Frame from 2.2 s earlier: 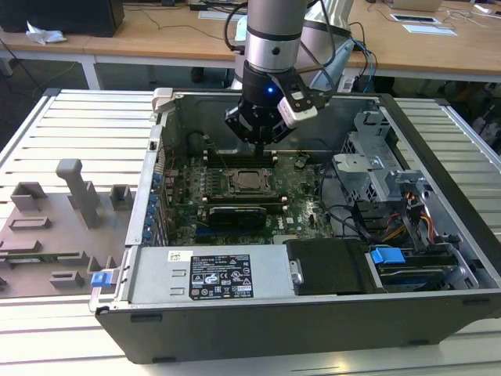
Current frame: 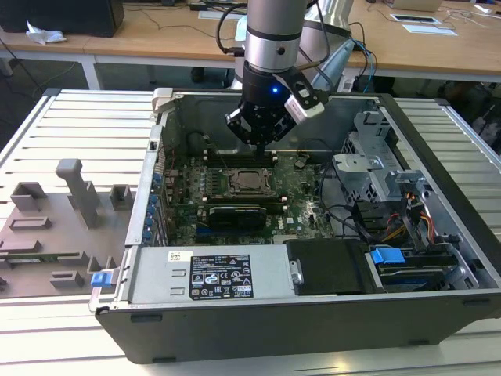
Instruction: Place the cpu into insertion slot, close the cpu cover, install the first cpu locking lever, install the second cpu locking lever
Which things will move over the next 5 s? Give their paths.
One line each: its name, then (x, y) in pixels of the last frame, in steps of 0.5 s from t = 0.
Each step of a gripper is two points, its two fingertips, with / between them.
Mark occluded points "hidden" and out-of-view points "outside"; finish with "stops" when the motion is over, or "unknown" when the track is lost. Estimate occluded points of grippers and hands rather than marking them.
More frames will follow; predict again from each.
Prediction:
gripper: (258, 160)/(258, 160) (258, 160)/(258, 160) (257, 160)/(257, 160) (250, 160)/(249, 160) (245, 160)/(244, 160) (242, 160)/(241, 160) (241, 161)/(241, 161) (240, 160)/(240, 160) (232, 159)/(232, 159) (216, 157)/(216, 157) (210, 155)/(209, 155)

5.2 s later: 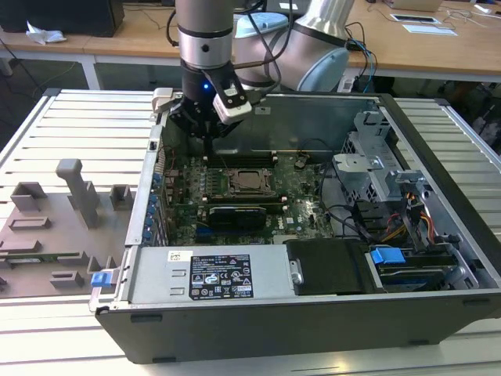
metal cpu locking lever: (222, 158) (228, 159) (234, 160) (240, 161) (245, 162) (245, 162) (245, 162) (245, 162) (245, 163) (247, 166) (248, 168)
gripper: (209, 154)/(209, 154) (209, 151)/(209, 151) (216, 150)/(216, 150) (228, 150)/(227, 150) (231, 154)/(231, 154) (233, 158)/(233, 158) (235, 162)/(235, 162) (237, 163)/(237, 163) (240, 164)/(240, 164) (247, 164)/(246, 164) (251, 166)/(251, 166)

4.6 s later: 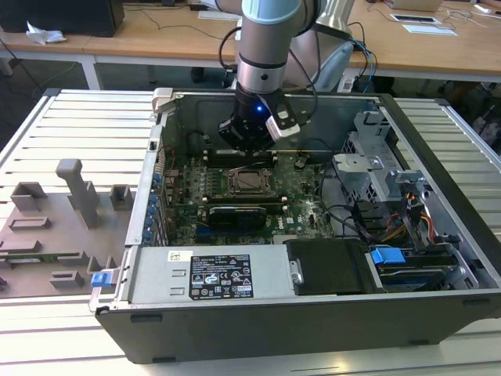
gripper: (248, 165)/(247, 165) (252, 166)/(252, 166) (254, 167)/(254, 167) (255, 168)/(255, 168) (256, 170)/(255, 170) (256, 169)/(256, 169) (257, 165)/(256, 165) (257, 167)/(257, 167) (258, 177)/(258, 177) stops

